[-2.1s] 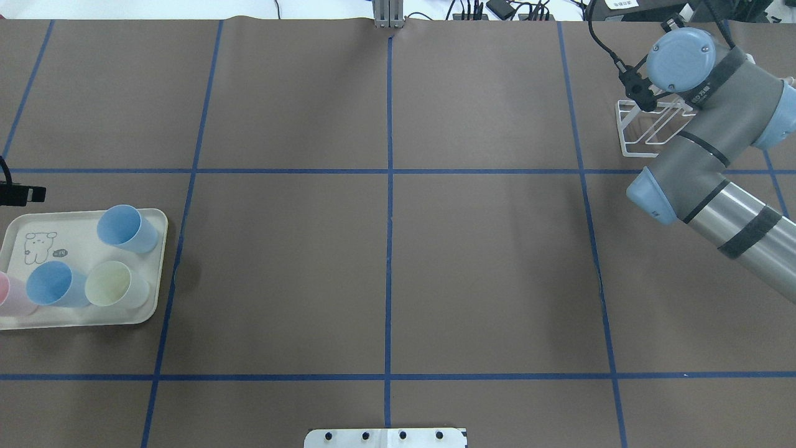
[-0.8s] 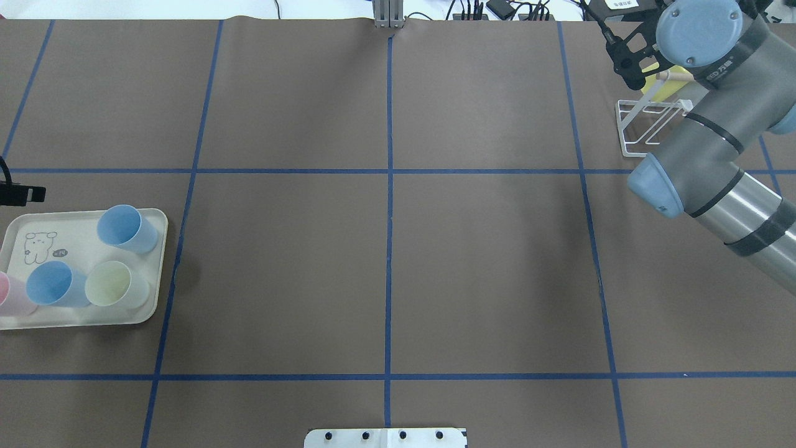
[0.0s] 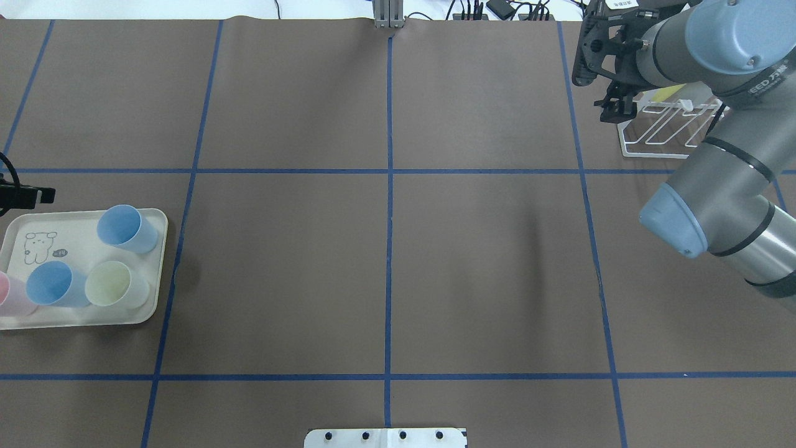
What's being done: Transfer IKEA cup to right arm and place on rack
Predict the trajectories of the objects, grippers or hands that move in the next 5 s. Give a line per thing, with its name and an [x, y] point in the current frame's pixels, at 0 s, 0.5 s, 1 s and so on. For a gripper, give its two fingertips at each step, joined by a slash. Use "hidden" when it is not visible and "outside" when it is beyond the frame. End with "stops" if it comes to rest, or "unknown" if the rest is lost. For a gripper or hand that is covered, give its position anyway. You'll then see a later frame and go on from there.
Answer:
light blue cup: [128, 229] [128, 229] [129, 230] [132, 233] [135, 236] [136, 224] [169, 216] [217, 210] [265, 204] [312, 221] [341, 236]
robot's left gripper: [3, 181]/[50, 195] [41, 200]/[87, 212] [69, 211]/[112, 221] [95, 224]/[121, 229] [115, 232]/[120, 233] [118, 228]/[120, 229] [117, 204]/[119, 204] [171, 184]/[173, 184] [249, 192]/[250, 192] [282, 225]/[284, 224] [317, 244]/[318, 243]
robot's right gripper: [600, 102]/[610, 47] [520, 148]/[547, 99] [480, 168]/[510, 121] [474, 177]/[503, 129] [473, 178]/[502, 130] [470, 185]/[498, 137] [442, 204]/[468, 155] [395, 243]/[417, 193] [365, 279]/[384, 225] [356, 283]/[373, 228] [355, 279]/[372, 224]

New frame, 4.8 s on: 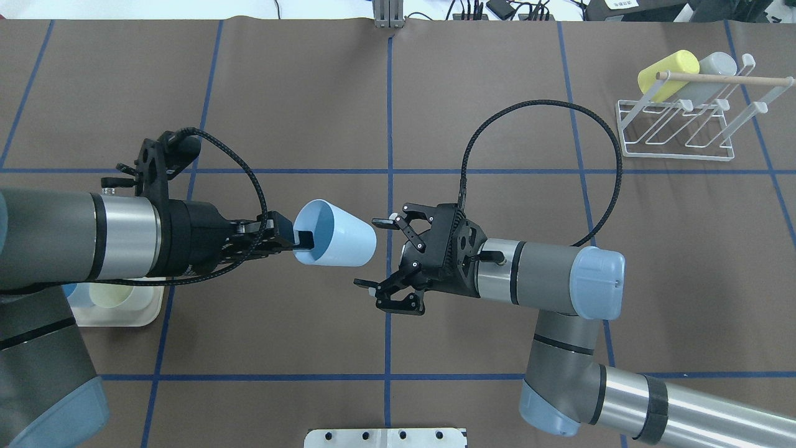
light blue cup: [335, 234] [349, 237] [352, 238] [353, 240] [359, 238] [377, 226] [395, 214] [420, 184] [516, 138] [624, 99] [721, 68]
robot's left gripper: [304, 237]/[305, 237] [323, 244]/[325, 244] [328, 243]/[329, 242] [328, 243]/[329, 242] [327, 243]/[330, 242] [302, 246]/[338, 234] [241, 231]/[282, 225] [119, 200]/[166, 209] [8, 160]/[60, 185] outside/[48, 185] outside/[49, 184]
robot's right gripper: [356, 281]/[372, 226] [353, 278]/[370, 223] [351, 280]/[369, 224] [350, 280]/[366, 228] [351, 275]/[363, 235] [355, 271]/[368, 231] [387, 250]/[401, 214] [426, 205]/[441, 171] [508, 160]/[522, 124] [642, 119]/[646, 79] [753, 73]/[745, 34]

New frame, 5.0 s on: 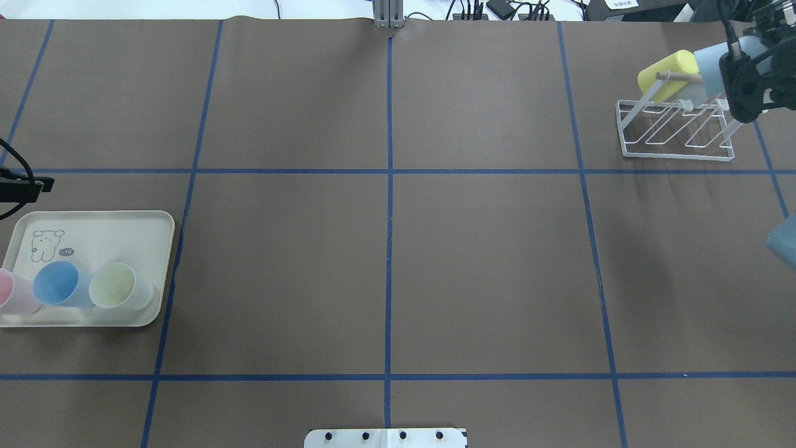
light blue cup: [729, 66] [766, 31] [784, 10] [784, 13] [777, 23] [767, 35] [764, 46] [760, 53] [758, 57] [755, 60] [752, 64]
robot's right gripper: [760, 69]/[751, 31] outside outside outside outside outside outside/[787, 10] outside/[782, 15] outside/[780, 19] outside/[779, 22] outside/[774, 25]

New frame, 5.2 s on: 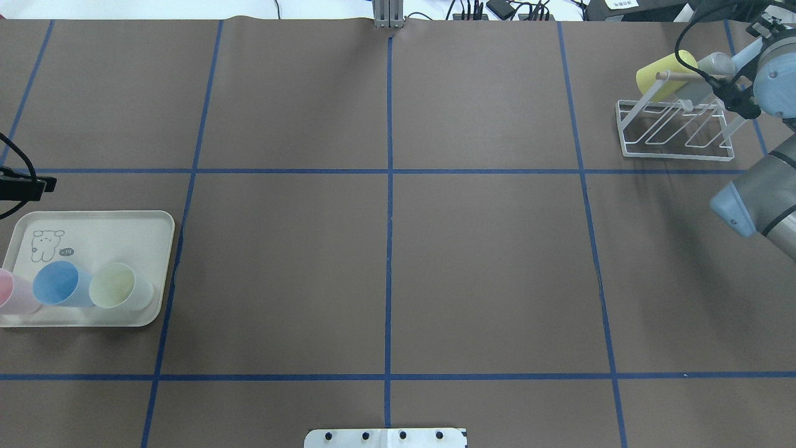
robot's left gripper: [1, 162]/[52, 184] [1, 162]/[52, 184] [1, 162]/[52, 184] [1, 163]/[53, 181] [5, 166]/[57, 180] [44, 196]/[91, 203] [25, 230]/[71, 239] outside/[39, 268] [6, 266]/[49, 280] [24, 266]/[59, 279] [47, 267]/[60, 271]
robot's right gripper: outside/[773, 25] outside/[765, 21] [784, 46]/[748, 14] [741, 88]/[727, 42] [699, 128]/[711, 74] [646, 164]/[665, 116] [599, 177]/[620, 130] [547, 194]/[570, 148] [527, 207]/[551, 160] stops

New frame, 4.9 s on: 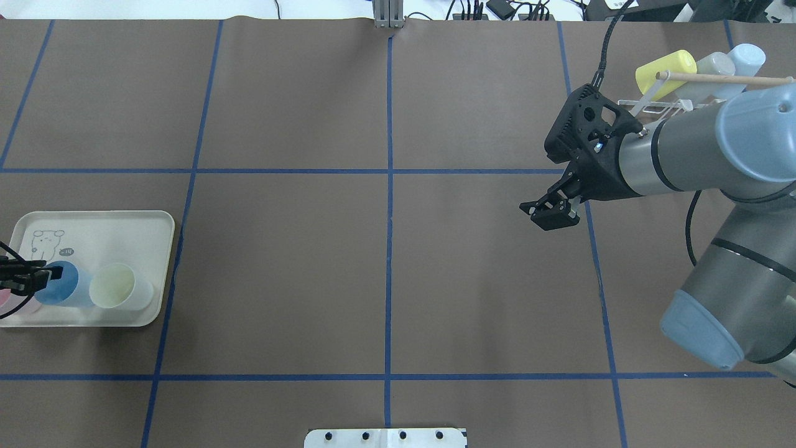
light blue cup: [65, 285] [68, 278] [72, 247] [90, 217] [164, 205] [244, 208] [293, 218] [317, 229] [335, 244] [347, 253] [347, 252]
robot's left gripper: [44, 266]/[61, 273] [53, 266]/[54, 267] [33, 229]/[34, 230] [60, 204]/[61, 204] [141, 191]/[142, 190] [225, 208]/[225, 207] [269, 220]/[269, 219] [303, 233]/[304, 232] [319, 252]/[319, 251] stops
robot's right gripper: [524, 208]/[549, 161] [519, 208]/[544, 161] [485, 218]/[507, 168] [445, 239]/[463, 187] [407, 255]/[424, 203] [389, 265]/[408, 213] [373, 281]/[392, 228] [361, 287]/[381, 232] [356, 288]/[375, 233] stops

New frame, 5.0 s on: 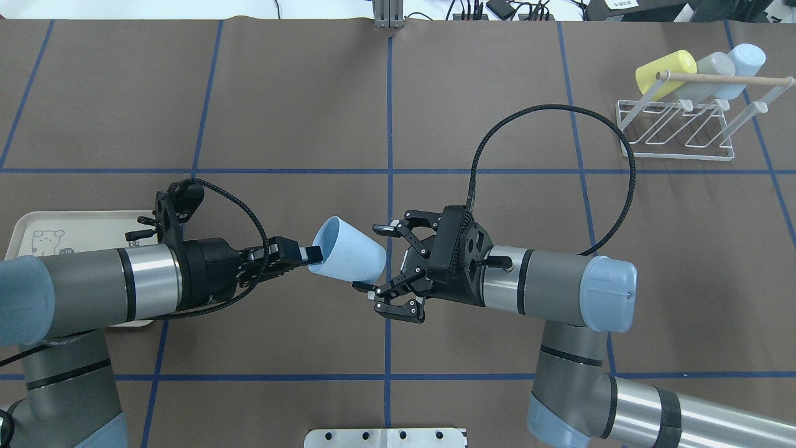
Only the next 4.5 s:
light blue cup: [347, 251] [351, 250] [353, 247] [358, 240] [386, 216] [425, 184] [464, 151] [557, 106] [671, 79] [721, 85]
robot's left gripper: [319, 254]/[319, 253] [323, 253]/[323, 252] [324, 252]/[325, 252] [328, 252]/[329, 251] [301, 251]/[328, 234] [242, 236]/[281, 226] [110, 217]/[154, 222] outside/[38, 208] outside/[1, 202] outside/[0, 201]
robot's right gripper: [355, 284]/[373, 232] [354, 282]/[373, 231] [354, 280]/[371, 233] [356, 270]/[372, 228] [367, 255]/[382, 215] [386, 225]/[404, 187] [449, 183]/[467, 145] [563, 137]/[578, 91] [704, 98]/[704, 48] [790, 88]/[773, 43]

